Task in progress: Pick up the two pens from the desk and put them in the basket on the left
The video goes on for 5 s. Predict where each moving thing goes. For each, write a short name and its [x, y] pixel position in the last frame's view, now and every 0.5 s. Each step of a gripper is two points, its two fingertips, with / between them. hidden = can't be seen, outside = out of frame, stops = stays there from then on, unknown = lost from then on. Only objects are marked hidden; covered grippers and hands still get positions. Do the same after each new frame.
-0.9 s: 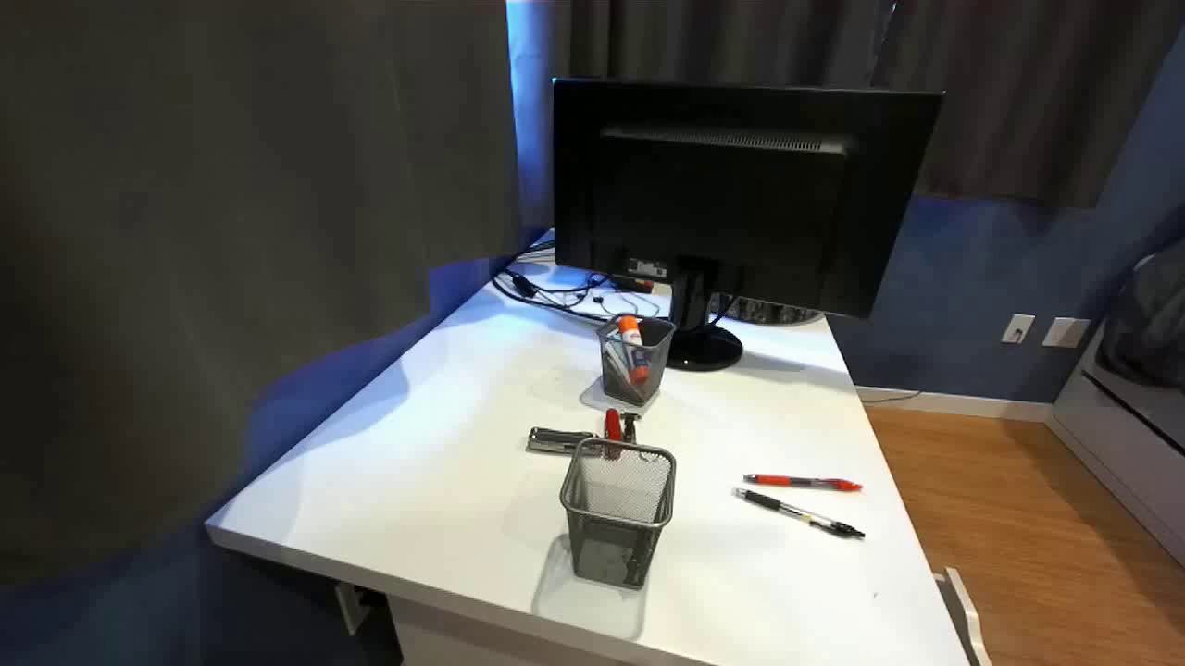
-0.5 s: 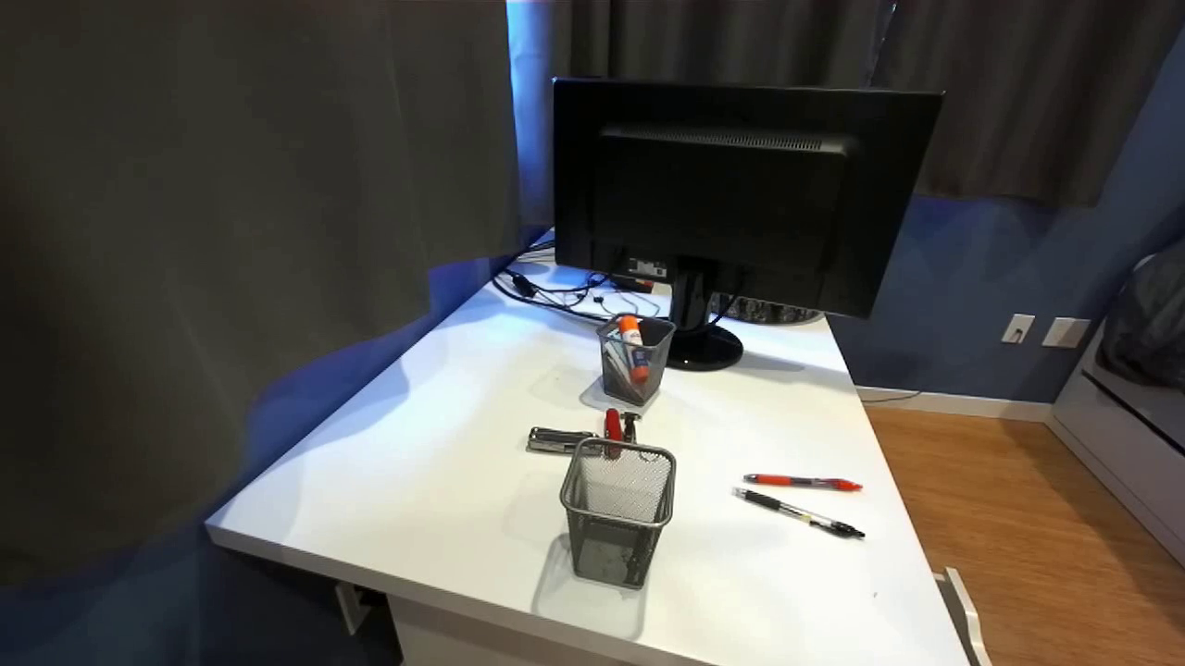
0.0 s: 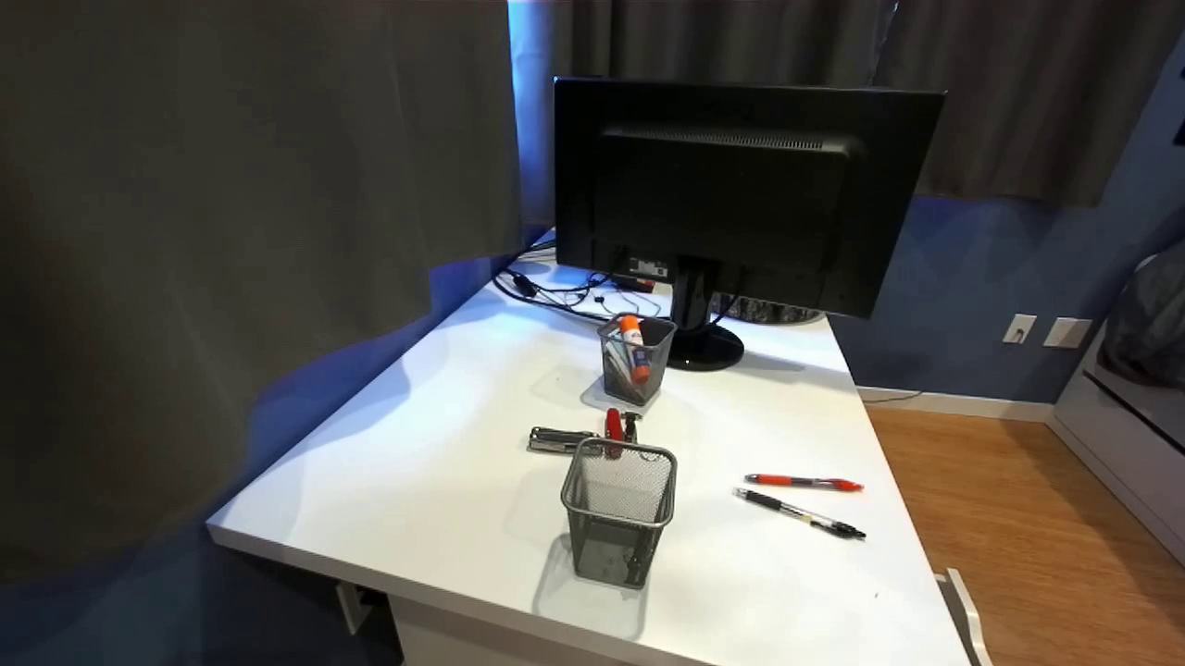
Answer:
red pen: [805, 483] [805, 483] [805, 483] [805, 483] [805, 483] [805, 483] [805, 483] [805, 483] [809, 483] [805, 469] [793, 436]
black pen: [802, 512] [802, 512] [802, 512] [802, 512] [802, 512] [802, 512] [802, 512] [802, 512] [804, 512] [798, 493] [783, 450]
gripper: outside [1020, 257]/[993, 271] [900, 358]/[901, 388] [879, 363]/[885, 393] [818, 399]/[846, 438] [814, 457]/[849, 503] [776, 457]/[805, 505] [764, 456]/[791, 504] [761, 477]/[784, 519] [761, 487]/[770, 504] [753, 493]/[755, 496]

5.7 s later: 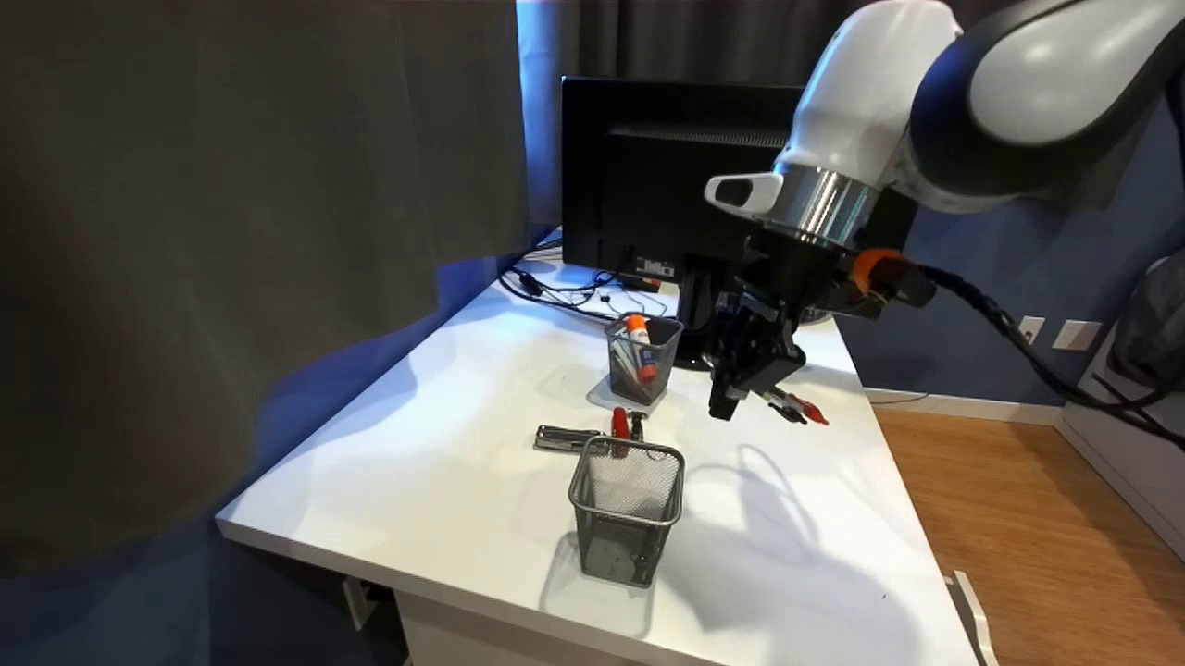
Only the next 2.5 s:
red pen: [776, 392] [706, 369] [658, 417] [645, 490] stops
black pen: [763, 394] [695, 367] [645, 416] [629, 493] [631, 507] [631, 507]
gripper: [716, 414]/[718, 417] [648, 365]/[651, 368] [592, 394]/[596, 398] [564, 397]/[577, 406] [560, 343]/[607, 369] [612, 293]/[673, 319]

